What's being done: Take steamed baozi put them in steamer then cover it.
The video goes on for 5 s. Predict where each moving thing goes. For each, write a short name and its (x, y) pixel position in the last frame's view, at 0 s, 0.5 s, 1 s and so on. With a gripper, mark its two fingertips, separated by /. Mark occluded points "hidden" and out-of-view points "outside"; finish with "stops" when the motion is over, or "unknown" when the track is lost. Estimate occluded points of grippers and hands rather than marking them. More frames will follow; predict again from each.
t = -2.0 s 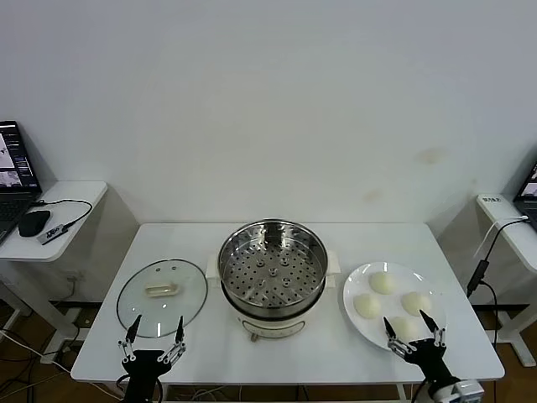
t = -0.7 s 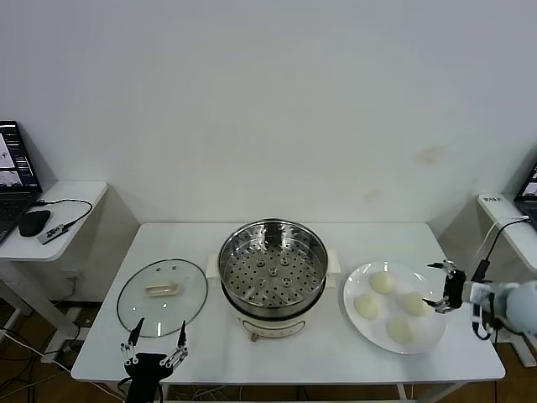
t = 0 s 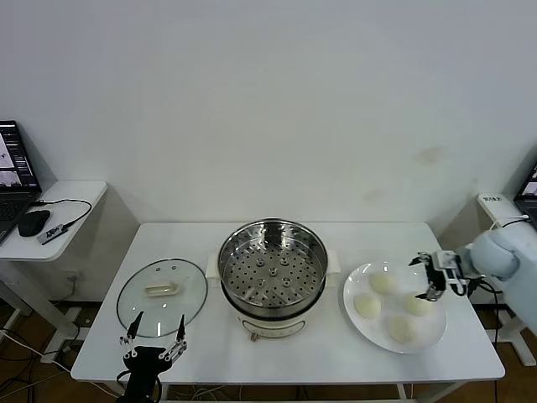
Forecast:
white baozi: (383, 283) (383, 283) (382, 283) (382, 281) (384, 269) (384, 235) (354, 232) (318, 236) (281, 241) (273, 245) (270, 245)
robot's left gripper: (145, 310)/(185, 314) (145, 311)/(185, 314) (145, 310)/(185, 314) (145, 311)/(185, 315) (144, 310)/(184, 313) (143, 311)/(182, 311) (140, 312)/(179, 310) (134, 310)/(174, 308) stops
robot's right gripper: (406, 266)/(410, 296) (387, 268)/(394, 295) (382, 271)/(388, 295) (383, 274)/(387, 292) (389, 263)/(393, 281) (385, 223)/(388, 243) (323, 199)/(330, 219) (276, 223)/(291, 239) (266, 236)/(284, 247) (263, 241)/(282, 250) (262, 228)/(288, 244)

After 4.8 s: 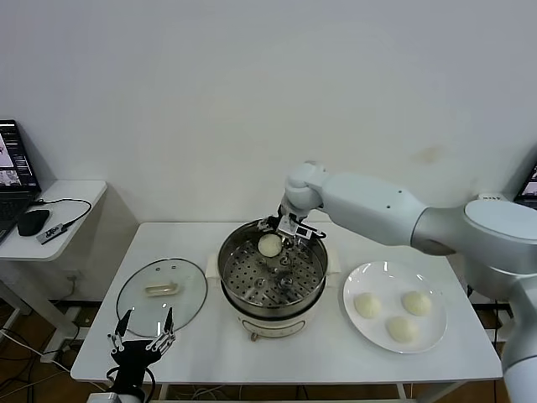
white baozi: (368, 306) (368, 306) (368, 306) (368, 306) (368, 306) (367, 306) (366, 304) (371, 286) (368, 249) (313, 226) (270, 249)
robot's left gripper: (133, 308)/(173, 306) (136, 303)/(176, 302) (139, 299)/(178, 299) (136, 302)/(176, 302) (133, 304)/(173, 304) (132, 305)/(171, 305) (132, 304)/(172, 304) (134, 302)/(173, 302) (135, 297)/(175, 298) (132, 297)/(172, 297) (127, 297)/(168, 297)
robot's right gripper: (261, 236)/(287, 249) (278, 212)/(301, 235) (346, 219)/(360, 250) (386, 262)/(396, 293) (386, 285)/(395, 315) (369, 291)/(378, 320) (365, 296)/(371, 316) (374, 284)/(379, 302) (366, 233)/(371, 253) (297, 217)/(300, 239) (254, 248)/(256, 268)

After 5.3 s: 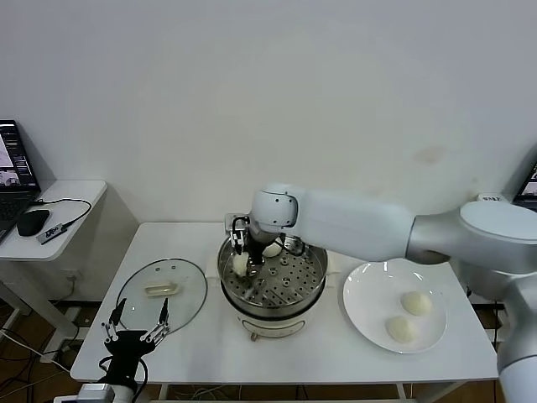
white baozi: (403, 329) (403, 329) (403, 329) (403, 329) (403, 329) (403, 329) (403, 329) (404, 324) (400, 295) (383, 243) (312, 231)
robot's right gripper: (246, 257)/(248, 277) (246, 252)/(249, 282) (281, 230)/(289, 261) (354, 250)/(365, 282) (402, 292)/(415, 325) (404, 309)/(416, 341) (401, 316)/(410, 344) (402, 318)/(408, 338) (404, 286)/(410, 307) (378, 230)/(383, 251) (305, 226)/(315, 246)

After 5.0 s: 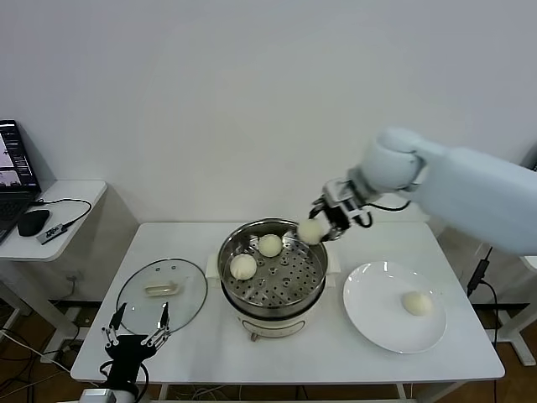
white baozi: (312, 231) (278, 267) (272, 287) (272, 292) stops
robot's right gripper: (305, 226)/(315, 246) (272, 262)/(288, 277) (264, 282)/(284, 292) (261, 288)/(287, 297) (262, 266)/(294, 280) (302, 228)/(325, 255) (381, 244)/(393, 275) (413, 274)/(422, 305) (418, 285)/(425, 314) (412, 290)/(418, 314) (415, 288)/(420, 307)

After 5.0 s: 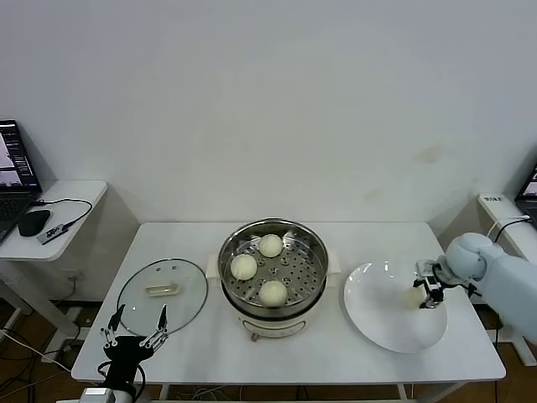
white baozi: (415, 297) (375, 282) (335, 266) (294, 251) (291, 264) stops
robot's left gripper: (126, 302)/(167, 303) (128, 300)/(169, 302) (129, 297)/(169, 298) (125, 297)/(166, 298) (125, 298)/(166, 298) (126, 298)/(166, 299) (127, 298)/(167, 298) (128, 299)/(168, 300) (122, 300)/(162, 307) (142, 299)/(161, 318) (150, 282)/(158, 303)
robot's right gripper: (415, 288)/(420, 307) (403, 250)/(407, 271) (335, 219)/(340, 241) (296, 243)/(300, 264) (293, 256)/(296, 277) (295, 247)/(299, 277) (301, 232)/(301, 265) (316, 203)/(298, 234) (383, 215)/(349, 229) (440, 260)/(401, 263) (460, 282)/(419, 281)

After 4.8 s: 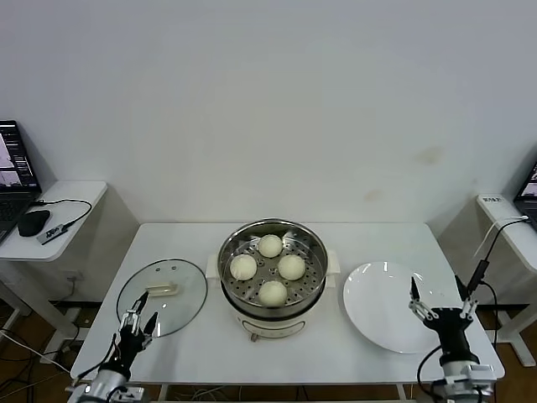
glass lid with cream handle: (162, 298) (162, 298) (162, 298) (162, 298) (161, 298) (155, 293) (143, 282) (132, 270) (169, 262) (219, 256) (260, 259)
robot's left gripper: (150, 291)/(160, 311) (151, 271)/(158, 291) (155, 265)/(160, 286) (156, 257)/(161, 277) (157, 258)/(161, 274) (156, 267)/(157, 271) (140, 260)/(141, 262) (127, 236)/(128, 238) (161, 223)/(162, 225) (213, 216)/(214, 219) (255, 220)/(256, 223)
robot's right gripper: (454, 275)/(414, 275) (467, 291)/(425, 290) (476, 298)/(434, 296) (476, 304)/(434, 301) (474, 306)/(432, 303) (470, 305)/(428, 303) (468, 302)/(426, 301) (463, 302)/(422, 302) (457, 306)/(416, 307) (441, 308)/(403, 311) (432, 311)/(395, 314)

